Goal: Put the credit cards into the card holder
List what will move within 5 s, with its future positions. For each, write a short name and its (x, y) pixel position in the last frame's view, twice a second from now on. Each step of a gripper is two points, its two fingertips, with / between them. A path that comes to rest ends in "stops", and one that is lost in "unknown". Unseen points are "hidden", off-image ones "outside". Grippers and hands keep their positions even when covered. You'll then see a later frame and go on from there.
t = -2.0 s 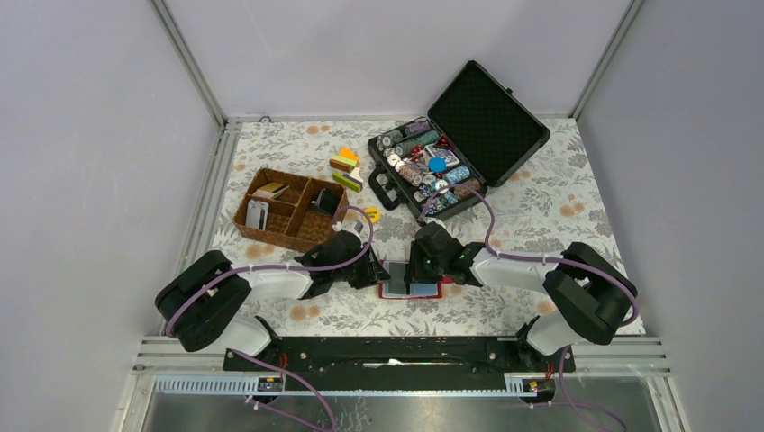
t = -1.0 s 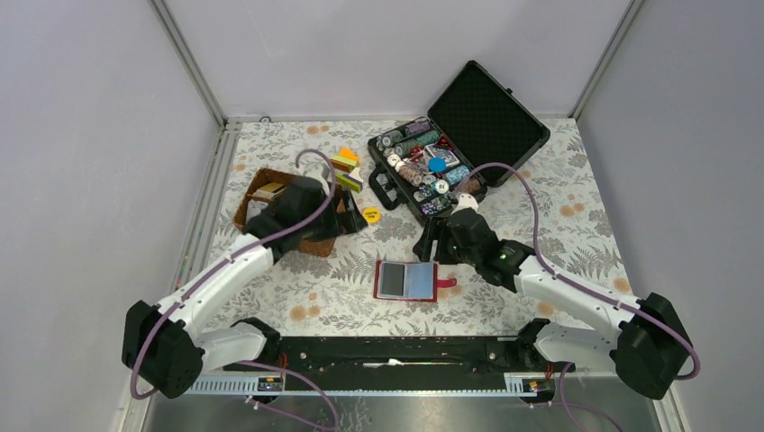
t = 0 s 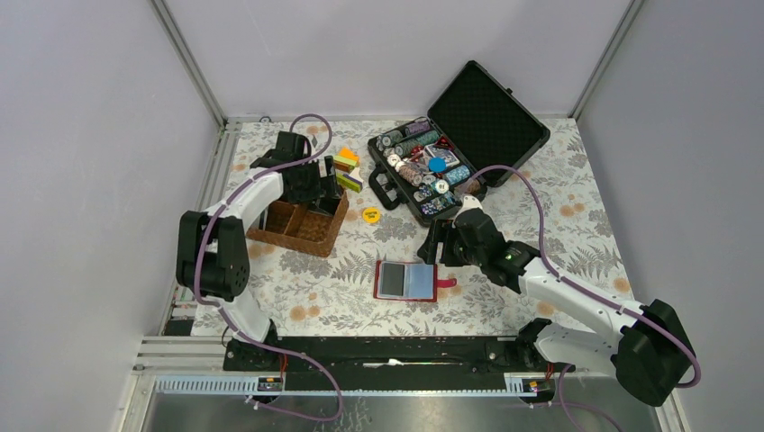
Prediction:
robot's left gripper: (312, 201)/(339, 195) (320, 202)/(344, 196) (333, 202)/(350, 198) (335, 195)/(351, 191) (321, 196)/(341, 192) (289, 195)/(312, 186) (248, 213)/(273, 190) (250, 217)/(271, 200) (257, 218)/(272, 208) (268, 218)/(278, 212) (266, 218)/(272, 214)

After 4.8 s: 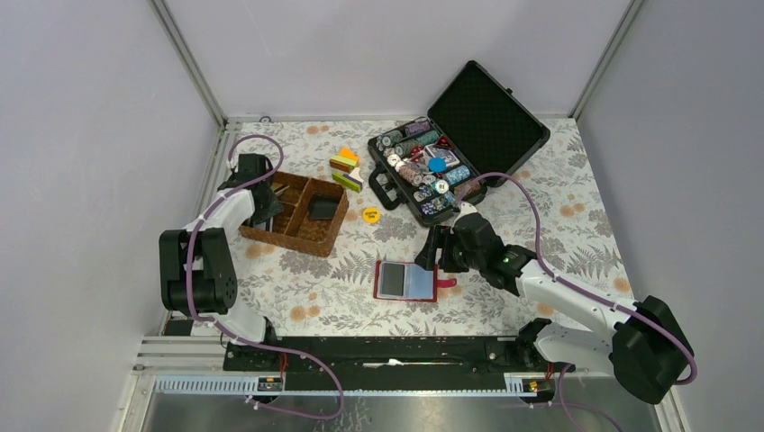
white credit card: (259, 217) (260, 218) (260, 218) (260, 218) (260, 217) (260, 216) (260, 217) (261, 217) (379, 257) (393, 269) (397, 276)
robot's left gripper: (267, 218)/(275, 214) (265, 215)/(267, 214) (260, 213)/(270, 209) (261, 216)/(278, 210) (265, 216)/(271, 214) (264, 211)/(265, 210) (254, 207)/(255, 206) (269, 191)/(270, 191) (374, 245)/(375, 245) (387, 260)/(392, 269) (397, 278)/(397, 278)
robot's right gripper: (416, 260)/(438, 260) (417, 260)/(438, 261) (417, 260)/(438, 261) (417, 260)/(438, 261) (416, 260)/(437, 261) (416, 261)/(437, 261) (416, 261)/(436, 261) (415, 251)/(439, 248) (400, 262)/(413, 250) (397, 264)/(397, 264) (400, 261)/(402, 258)

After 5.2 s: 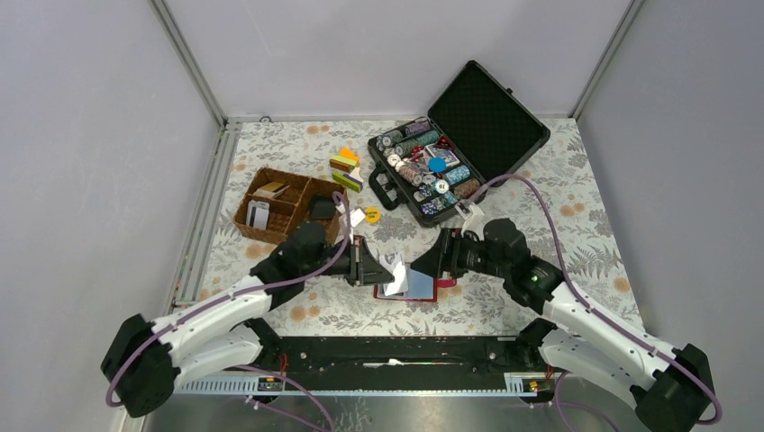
white credit card: (395, 276) (394, 283) (397, 284) (400, 283) (399, 282) (402, 281) (404, 280) (405, 280) (408, 279) stops
robot's left gripper: (394, 278)/(394, 278) (395, 294)/(396, 294) (398, 289)/(398, 289) (401, 287)/(401, 287) (400, 282)/(400, 282) (400, 284)/(401, 284) (403, 284)/(403, 284) (405, 284)/(405, 284) (407, 283)/(407, 282) stops
robot's right gripper: (411, 264)/(425, 262) (448, 281)/(466, 283) (452, 280)/(456, 280) (455, 281)/(455, 281) (455, 281)/(455, 281) (455, 280)/(455, 280) (455, 280)/(455, 280) (456, 279)/(456, 279) (455, 278)/(455, 278) (454, 278)/(454, 278) (447, 270)/(462, 271)

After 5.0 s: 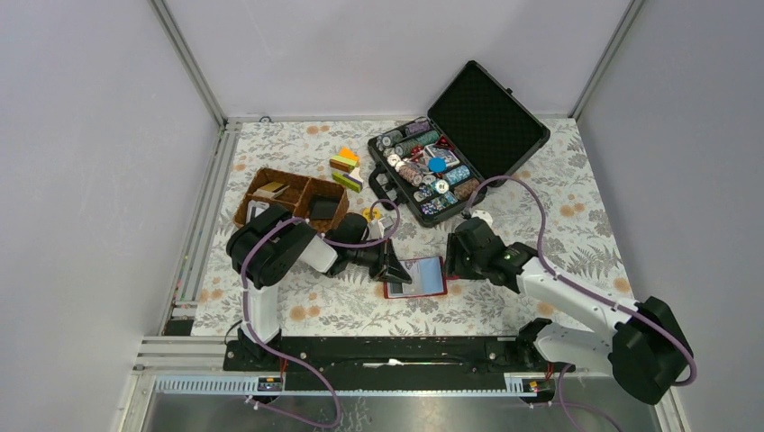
robot's right gripper: (444, 269)/(461, 269) (437, 281)/(452, 283) (436, 280)/(443, 282) (433, 279)/(436, 280) (433, 282)/(433, 282) (436, 283)/(436, 283) stops

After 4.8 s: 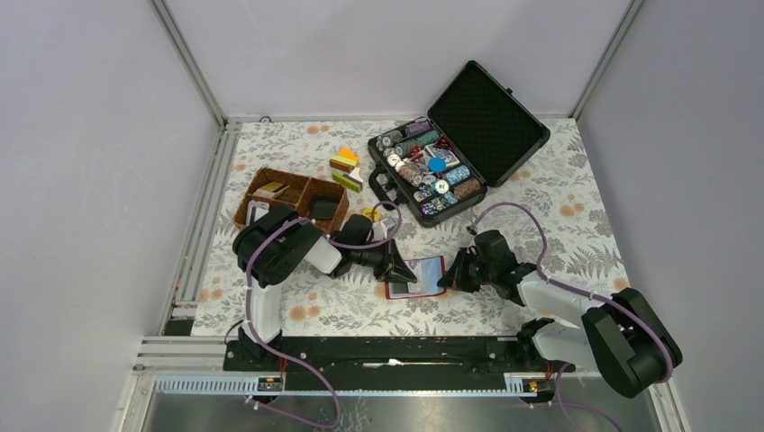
white credit card: (415, 276) (419, 276) (418, 276) (419, 276) (429, 276) (433, 276) (435, 277) (433, 275) (431, 273) (432, 273) (424, 274)
robot's left gripper: (416, 280)/(417, 280) (419, 280)/(420, 280) (412, 276)/(423, 270) (408, 277)/(422, 272) (421, 276)/(435, 270) (424, 276)/(438, 271) (429, 278)/(443, 272) (409, 269)/(428, 264) (378, 281)/(400, 275) (390, 278)/(404, 273) (394, 270)/(408, 266)

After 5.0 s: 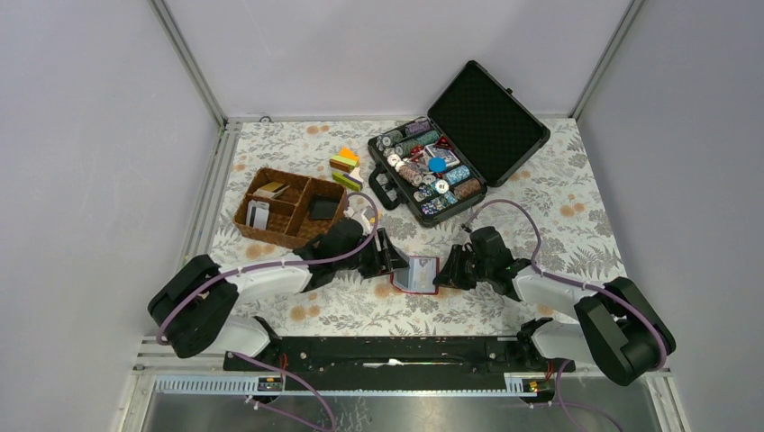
red card holder: (415, 273) (421, 271) (421, 273) (421, 273) (421, 273) (421, 273) (422, 270) (420, 256) (413, 258) (411, 264) (411, 269)
robot's left gripper: (395, 270)/(408, 266) (415, 273)/(428, 270) (418, 275)/(431, 272) (418, 275)/(431, 271) (406, 270)/(423, 265) (412, 281)/(421, 275) (419, 276)/(421, 276) (417, 261)/(419, 261) (403, 268)/(404, 269) (403, 270)/(405, 271) (410, 271)/(413, 274)
robot's right gripper: (434, 281)/(437, 282) (431, 279)/(439, 281) (439, 272)/(457, 278) (433, 280)/(440, 283) (436, 279)/(436, 279) (435, 279)/(435, 279) (436, 278)/(436, 278) (425, 245)/(448, 246) (418, 247)/(425, 241) (418, 248)/(418, 248) (417, 254)/(417, 254)

